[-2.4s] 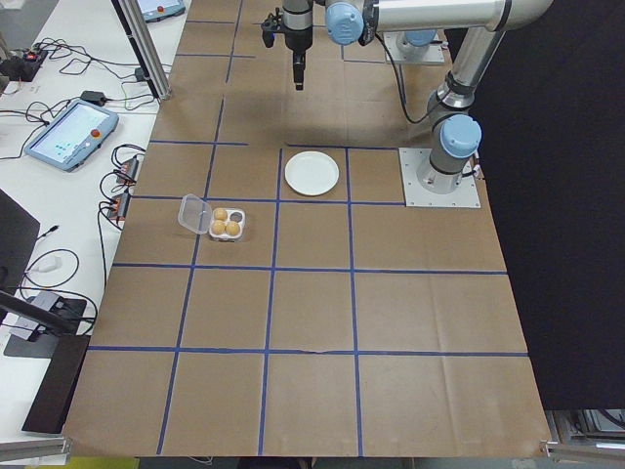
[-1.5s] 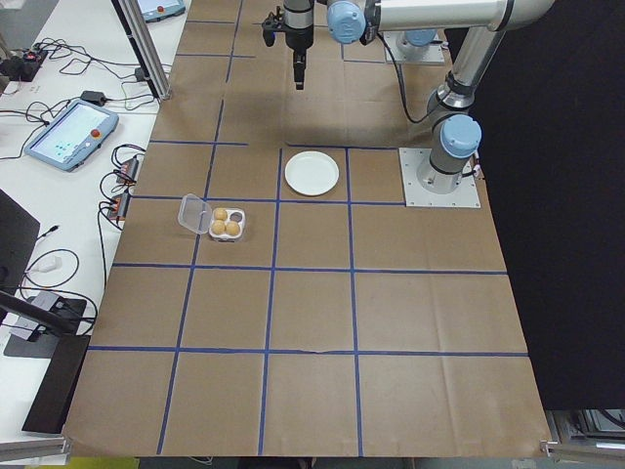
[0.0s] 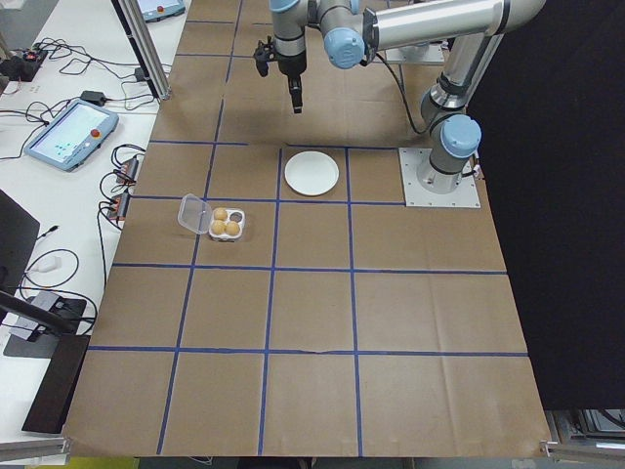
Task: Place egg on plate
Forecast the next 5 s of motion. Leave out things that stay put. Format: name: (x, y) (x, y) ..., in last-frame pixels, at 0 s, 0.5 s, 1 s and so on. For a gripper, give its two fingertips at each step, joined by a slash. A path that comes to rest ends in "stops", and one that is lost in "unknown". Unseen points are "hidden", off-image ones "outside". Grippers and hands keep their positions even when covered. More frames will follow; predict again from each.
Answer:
brown egg: (232, 229) (232, 229) (232, 229) (232, 229) (232, 229) (232, 229) (232, 229) (232, 229) (232, 229) (233, 227) (239, 211)
black robot gripper: (298, 112)/(298, 104) (283, 160)/(283, 151) (268, 208)/(268, 198) (255, 226)/(255, 215) (243, 240)/(244, 228) (235, 241)/(236, 229) (228, 242)/(230, 229) (229, 241)/(231, 228) (230, 239)/(232, 227) (232, 234)/(234, 223) (239, 217)/(240, 207)

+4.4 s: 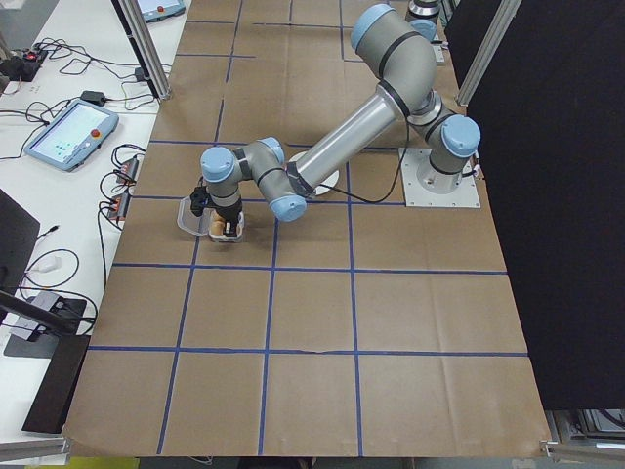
brown egg: (231, 230) (238, 213) (244, 197) (263, 190) (283, 182) (303, 175) (295, 176) hidden hidden hidden hidden
black robot gripper: (230, 236)/(232, 226) (238, 220)/(239, 210) (245, 203)/(245, 193) (264, 193)/(264, 184) (284, 183)/(283, 174) (304, 173)/(303, 165) (257, 187)/(262, 186) (228, 200)/(240, 201) (216, 212)/(236, 209) (205, 224)/(232, 218) (204, 227)/(231, 221)

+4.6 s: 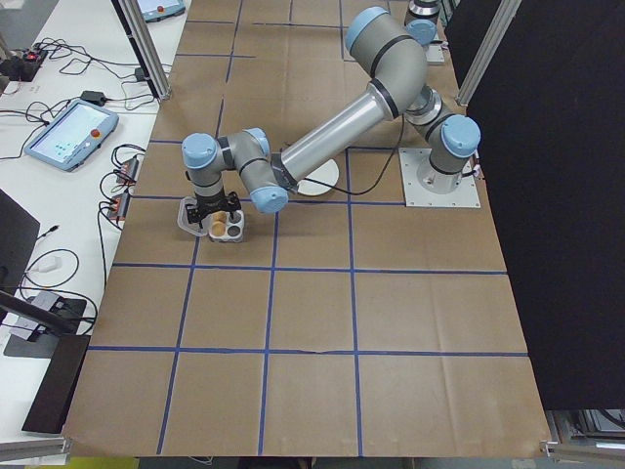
brown egg: (218, 229) (218, 229) (218, 229) (218, 229) (219, 228) (220, 228) (223, 225) (243, 198) (264, 173) (296, 154) (305, 157)
black robot gripper: (203, 226)/(231, 219) (204, 228)/(231, 221) (206, 230)/(231, 224) (207, 232)/(230, 226) (209, 231)/(230, 226) (211, 230)/(229, 226) (215, 226)/(231, 223) (235, 200)/(250, 195) (256, 174)/(271, 169) (289, 158)/(300, 151) (290, 161)/(299, 156)

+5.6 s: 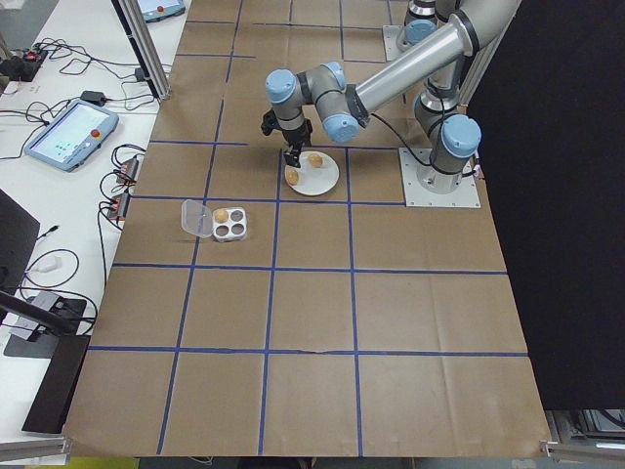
brown egg: (221, 216) (221, 216) (221, 216) (221, 216) (221, 216) (221, 216) (220, 216) (219, 215) (238, 197) (257, 179) (280, 167)
black robot gripper: (291, 165)/(298, 162) (259, 184)/(266, 184) (245, 206)/(244, 200) (236, 217)/(233, 207) (230, 221)/(228, 209) (224, 225)/(222, 211) (222, 225)/(220, 212) (220, 222)/(219, 211) (239, 204)/(238, 193) (258, 185)/(257, 175) (281, 173)/(280, 163)

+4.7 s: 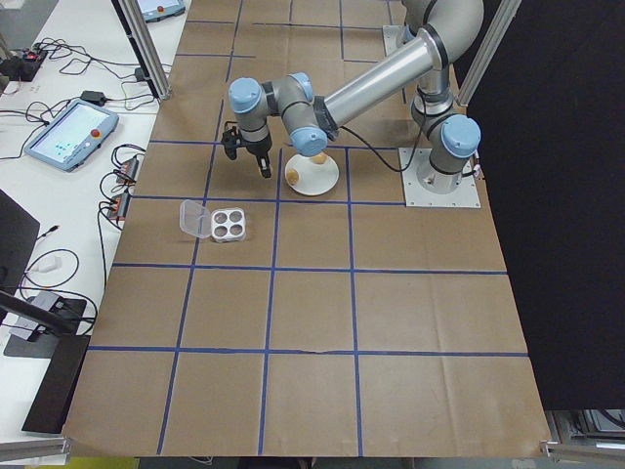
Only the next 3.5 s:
brown egg: (266, 171) (290, 165) (315, 159) (312, 163) (307, 167) stops
black robot gripper: (267, 177)/(266, 167) (292, 170)/(290, 161) (317, 164)/(314, 155) (302, 160)/(301, 151) (284, 156)/(285, 148) (268, 132)/(270, 125) (270, 112)/(272, 105) (272, 92)/(274, 85)

